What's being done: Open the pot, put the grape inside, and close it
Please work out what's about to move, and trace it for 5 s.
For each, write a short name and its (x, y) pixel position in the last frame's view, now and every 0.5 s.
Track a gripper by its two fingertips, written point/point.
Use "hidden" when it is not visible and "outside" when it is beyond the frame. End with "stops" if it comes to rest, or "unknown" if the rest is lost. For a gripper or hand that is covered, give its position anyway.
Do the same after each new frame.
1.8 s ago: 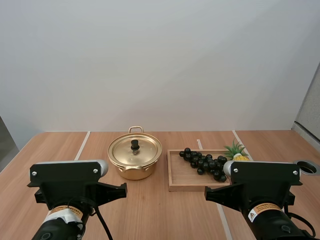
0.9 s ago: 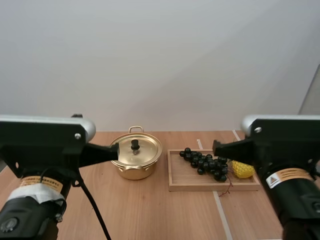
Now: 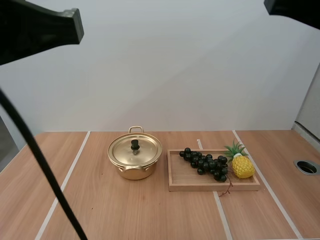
robot's left gripper: outside outside outside (54, 2)/(94, 17) (95, 60)/(117, 79) (118, 102)/(132, 117) (133, 119)/(144, 133) (133, 133)/(144, 146) (134, 134)/(143, 147) (133, 138)/(143, 150) (133, 141)/(137, 145)
robot's right gripper: outside (266, 0)/(266, 0) (251, 18)/(252, 18) (241, 0)/(280, 2) (234, 26)/(272, 17) (226, 58)/(260, 45) (225, 64)/(258, 52) (220, 65)/(253, 54) stops

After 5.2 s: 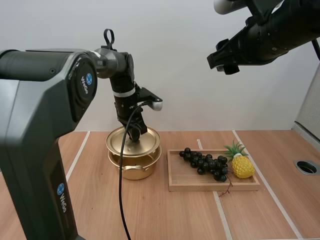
bunch of black grapes: (206, 164) (206, 164) (206, 164) (206, 164) (206, 164) (206, 164) (206, 164) (204, 163) (209, 157) (198, 134) (178, 115)
robot's left gripper: (133, 132)/(137, 137) (123, 39)/(130, 46) outside outside outside outside outside outside outside outside outside
robot's right gripper: (219, 66)/(251, 54) (219, 66)/(251, 54) (213, 86)/(238, 67) (208, 115)/(223, 99) (203, 141)/(214, 128) (203, 158)/(210, 146) (203, 169)/(209, 157) (199, 175)/(203, 163) (201, 172)/(204, 165) (204, 142)/(208, 133) (161, 122)/(165, 111)

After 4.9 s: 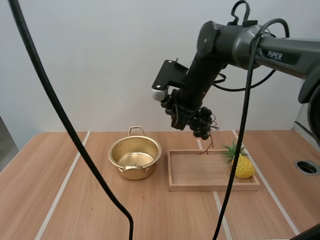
bunch of black grapes: (189, 116) (134, 110) (125, 126) (127, 136) (139, 143) (138, 149) (137, 151) (137, 153) stops
robot's right gripper: (173, 127)/(177, 116) (121, 121)/(127, 112) (114, 136)/(119, 128) (117, 147)/(122, 138) (131, 152)/(136, 145) (131, 163)/(136, 156) (131, 168)/(136, 161) (131, 168)/(136, 161) (127, 166)/(137, 153) (119, 126)/(131, 113) (132, 87)/(147, 72)

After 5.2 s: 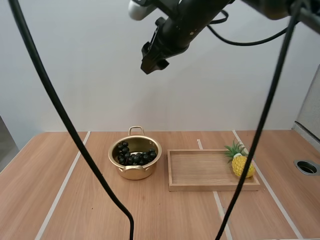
gold pot lid with black knob: hidden hidden hidden hidden hidden hidden (127, 94) (133, 121) (134, 134) (134, 139) (133, 144)
robot's left gripper: outside outside outside outside outside outside (125, 86)/(130, 93) (133, 111)/(137, 117) (134, 128)/(137, 134) (135, 138)/(138, 143) (135, 141)/(138, 146)
robot's right gripper: (146, 67)/(164, 50) (170, 110)/(189, 87) (201, 132)/(211, 118) (210, 135)/(210, 135) (210, 135)/(210, 135) (210, 135)/(210, 135) (210, 136)/(210, 136) (209, 149)/(209, 149) stops

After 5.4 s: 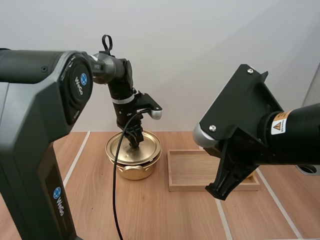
robot's left gripper: (134, 140)/(137, 145) (135, 139)/(138, 144) (135, 143)/(138, 148) (132, 140)/(142, 152) (128, 95)/(142, 110) (97, 27)/(124, 49) outside/(92, 6) (48, 20)/(49, 20) (52, 61)/(52, 61) (69, 101)/(69, 101) (75, 115)/(75, 115)
robot's right gripper: (209, 149)/(209, 149) (209, 149)/(209, 149) (209, 149)/(209, 149) (209, 149)/(209, 149) (209, 149)/(209, 149) (209, 149)/(209, 149) (226, 130)/(226, 130) (252, 114)/(252, 114) (311, 79)/(311, 79) (297, 83)/(297, 83) (270, 128)/(270, 128)

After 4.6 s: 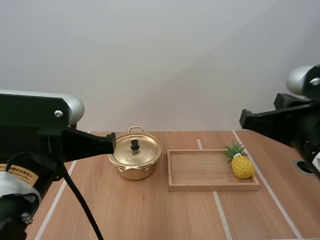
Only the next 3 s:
robot's left gripper: (70, 104)/(70, 104) (79, 119)/(79, 120) (95, 155)/(95, 155) (97, 169)/(97, 169) (95, 171)/(95, 171) stops
robot's right gripper: (287, 94)/(287, 94) (264, 135)/(264, 135) (240, 166)/(240, 166) (240, 178)/(240, 178) (239, 180)/(239, 180) (237, 180)/(237, 180) (230, 180)/(230, 180)

